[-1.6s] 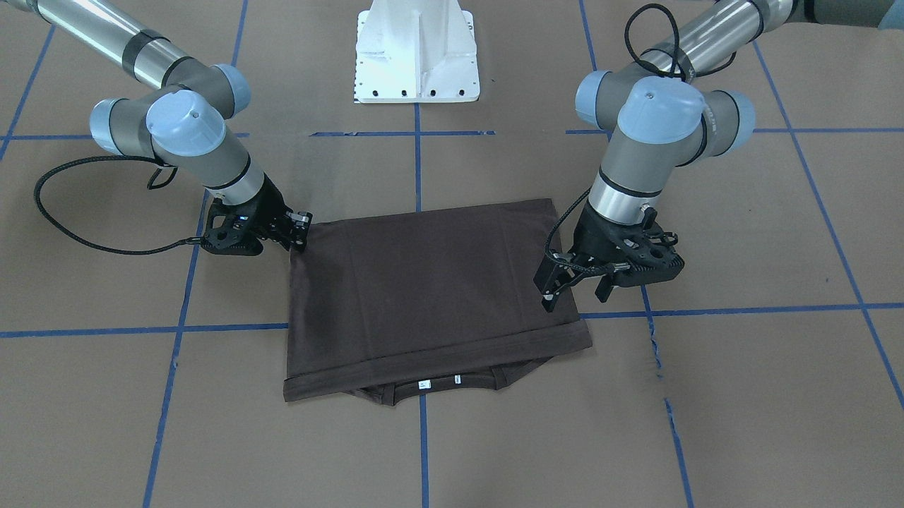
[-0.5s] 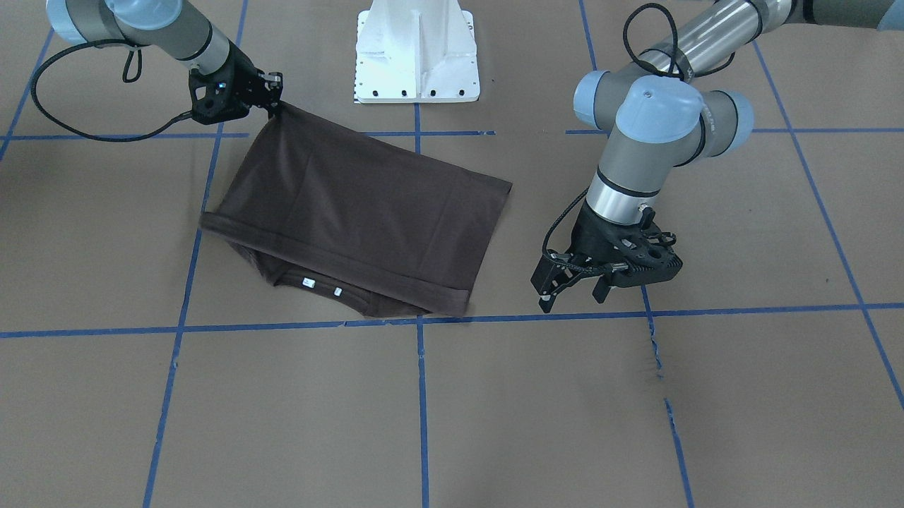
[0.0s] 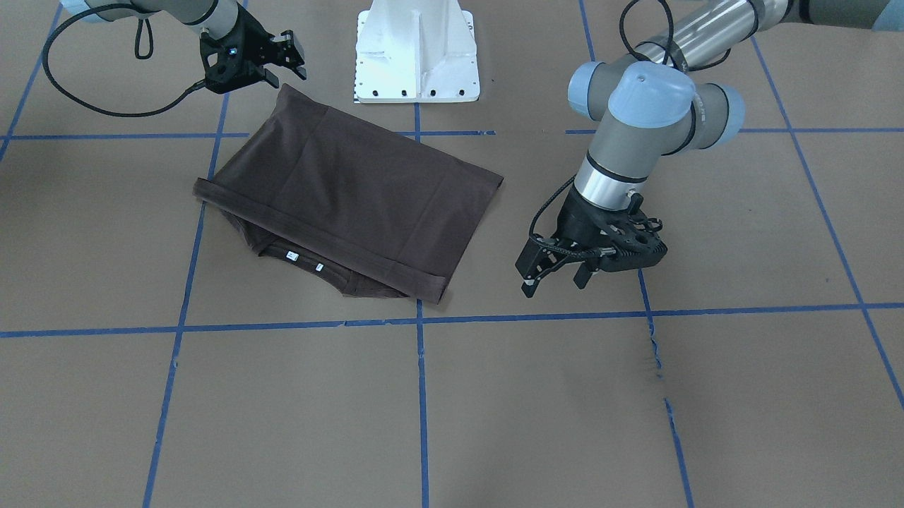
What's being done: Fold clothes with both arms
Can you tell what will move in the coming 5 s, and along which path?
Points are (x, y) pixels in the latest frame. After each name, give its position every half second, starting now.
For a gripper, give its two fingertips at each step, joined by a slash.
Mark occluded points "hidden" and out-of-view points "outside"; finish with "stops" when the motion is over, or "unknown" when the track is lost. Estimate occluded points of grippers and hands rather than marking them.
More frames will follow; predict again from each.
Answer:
dark brown T-shirt: (347, 196) (347, 196) (347, 196) (347, 196) (347, 196) (347, 196) (347, 196) (369, 216) (399, 246) (429, 275) (428, 288)
robot's left gripper: (575, 291)/(526, 299) (514, 227)/(480, 241) (503, 192)/(474, 208) (502, 172)/(475, 188) (500, 172)/(476, 188) (496, 177)/(481, 187) (488, 180)/(487, 181) (507, 202)/(507, 203) (541, 293)/(540, 293) (525, 383)/(525, 384) (515, 408)/(513, 409)
robot's right gripper: (303, 78)/(280, 85) (290, 117)/(247, 129) (290, 127)/(246, 140) (293, 132)/(250, 145) stops

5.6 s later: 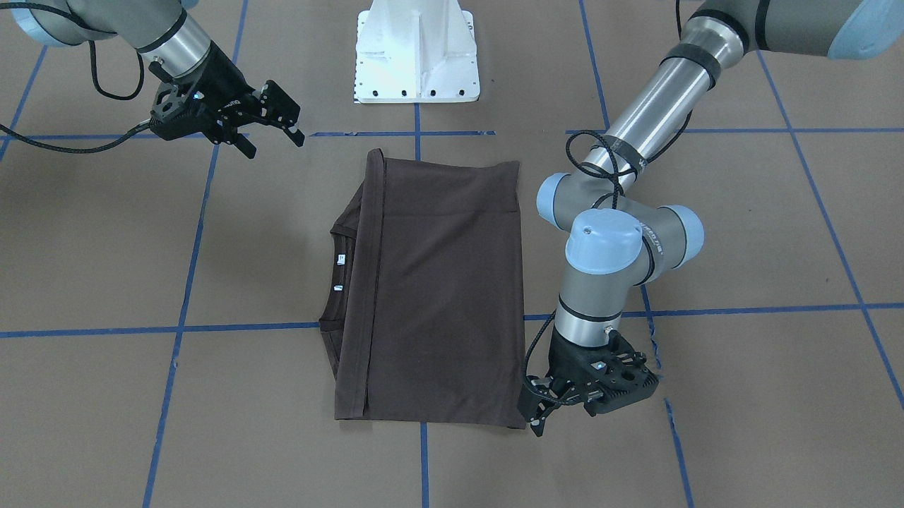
robot's left gripper: (584, 417)/(535, 434) (590, 364)/(538, 377) (555, 297)/(501, 301) (554, 285)/(502, 288) stops
robot's right gripper: (301, 145)/(257, 156) (339, 171)/(289, 173) (383, 184)/(333, 186) (396, 170)/(349, 174) (396, 172)/(349, 173) (398, 179)/(353, 178) (387, 180)/(342, 177) (377, 183)/(332, 179) (365, 184)/(320, 178) (340, 183)/(293, 176) (344, 190)/(295, 183)

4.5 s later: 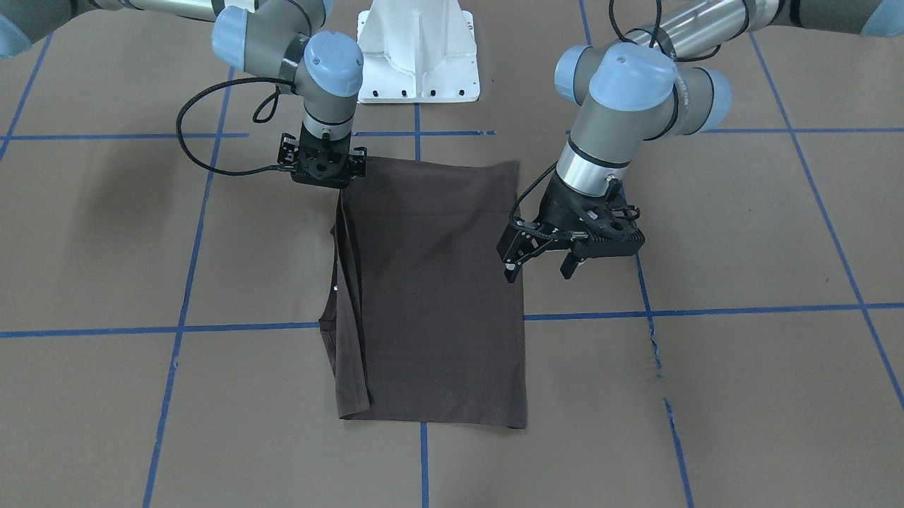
robot's left gripper: (559, 280)/(507, 283) (558, 280)/(506, 283) (559, 280)/(507, 282) (559, 282)/(507, 284) (559, 283)/(507, 284) (558, 282)/(506, 284) (558, 282)/(506, 283) (551, 248)/(509, 254) (534, 189)/(500, 199) (523, 178)/(493, 188) (512, 179)/(495, 184)
robot's right gripper: (339, 183)/(293, 176) (344, 190)/(296, 183) (357, 240)/(306, 234) (359, 270)/(310, 263) (354, 273)/(305, 265) (326, 287)/(276, 277) (326, 287)/(273, 279) (344, 241)/(289, 238) (352, 206)/(297, 205) stops

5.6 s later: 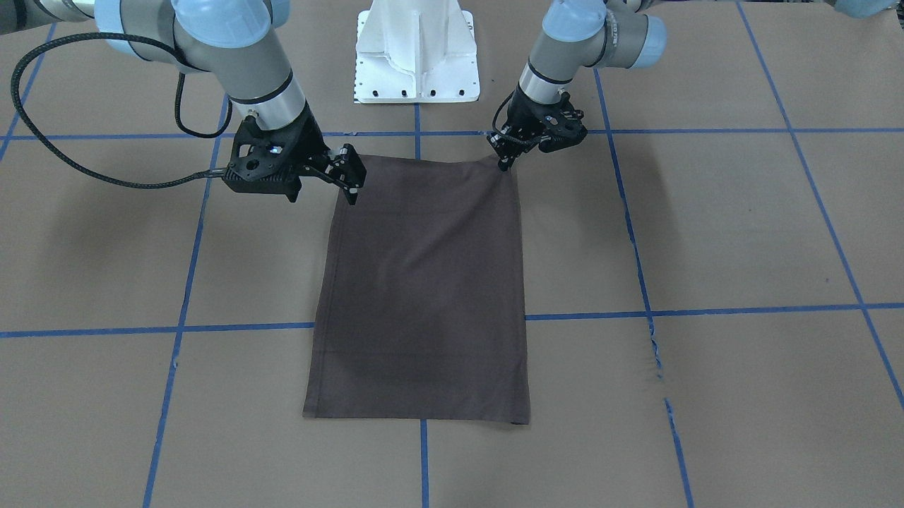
robot's right gripper: (352, 201)/(298, 199) (363, 178)/(318, 165) (383, 159)/(344, 141) (381, 168)/(344, 150) (379, 174)/(342, 155) (383, 176)/(351, 159) (382, 177)/(353, 161) (382, 176)/(355, 161) (387, 172)/(366, 161) (381, 169)/(375, 165) (385, 174)/(357, 158)

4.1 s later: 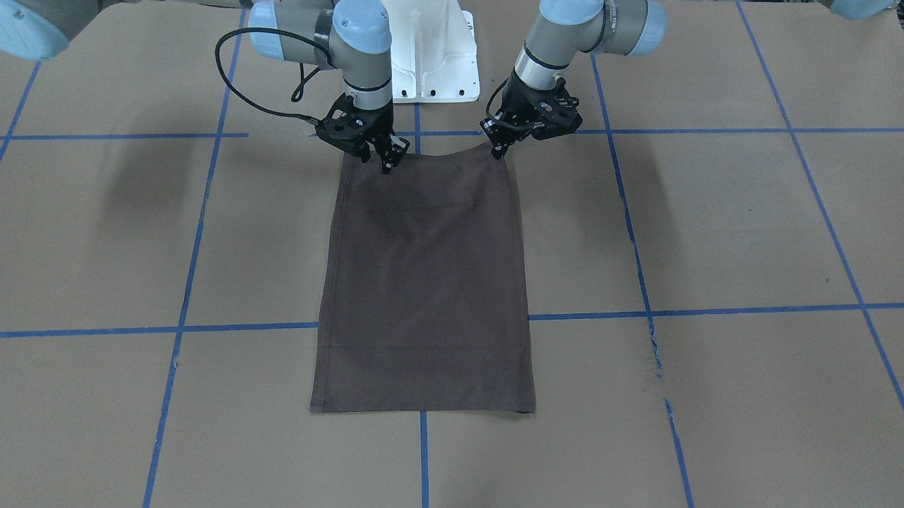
dark brown T-shirt: (427, 285) (427, 285) (427, 285) (427, 285) (427, 285) (425, 283) (424, 282) (423, 281) (422, 281) (419, 261) (415, 236)
robot's left gripper: (494, 161)/(494, 161) (493, 161)/(493, 161) (493, 161)/(492, 161) (493, 161)/(492, 161) (493, 162)/(493, 162) (494, 162)/(493, 163) (494, 163)/(494, 163) (494, 163)/(494, 163) (494, 163)/(493, 163) (488, 153)/(487, 153) (468, 112)/(467, 112)
robot's right gripper: (386, 170)/(370, 162) (381, 169)/(374, 165) (387, 174)/(354, 156) (384, 176)/(347, 155) (383, 177)/(347, 156) (384, 174)/(354, 158) (382, 173)/(360, 161) (379, 171)/(371, 167) (381, 170)/(379, 169) (370, 162)/(368, 161) (374, 121)/(372, 120)

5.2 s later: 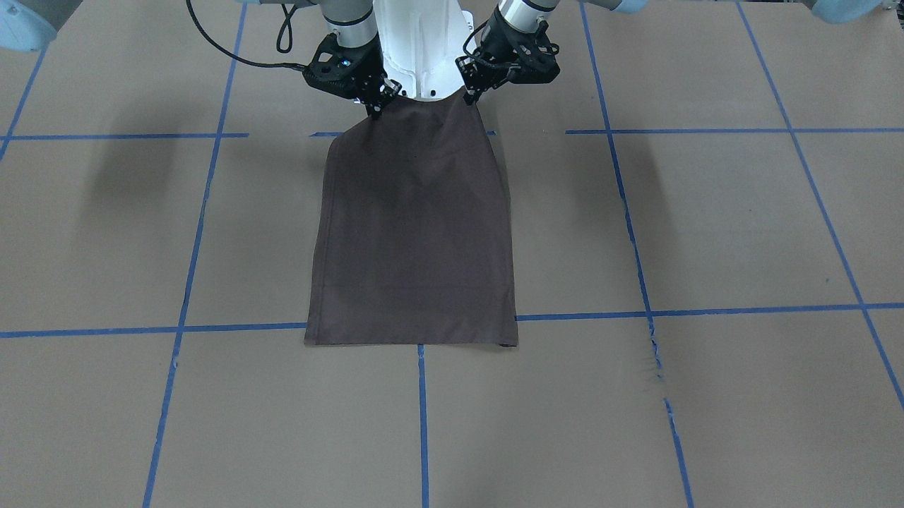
dark brown T-shirt: (414, 226) (411, 251) (407, 277) (404, 303) stops
robot's left gripper: (464, 104)/(463, 104) (459, 137)/(458, 137) (472, 218)/(472, 218) (515, 320)/(495, 328) (584, 350)/(536, 362) (652, 335)/(602, 339) (723, 335)/(672, 336) (730, 334)/(679, 334) (726, 331)/(675, 330) (725, 329)/(674, 328) (781, 331)/(725, 325)
robot's right gripper: (376, 120)/(374, 119) (361, 161)/(359, 161) (361, 239)/(359, 238) (360, 334)/(349, 330) (338, 377)/(292, 362) (354, 349)/(298, 335) (400, 334)/(344, 328) (388, 340)/(333, 340) (371, 345)/(317, 346) (293, 396)/(231, 403) (145, 429)/(64, 442)

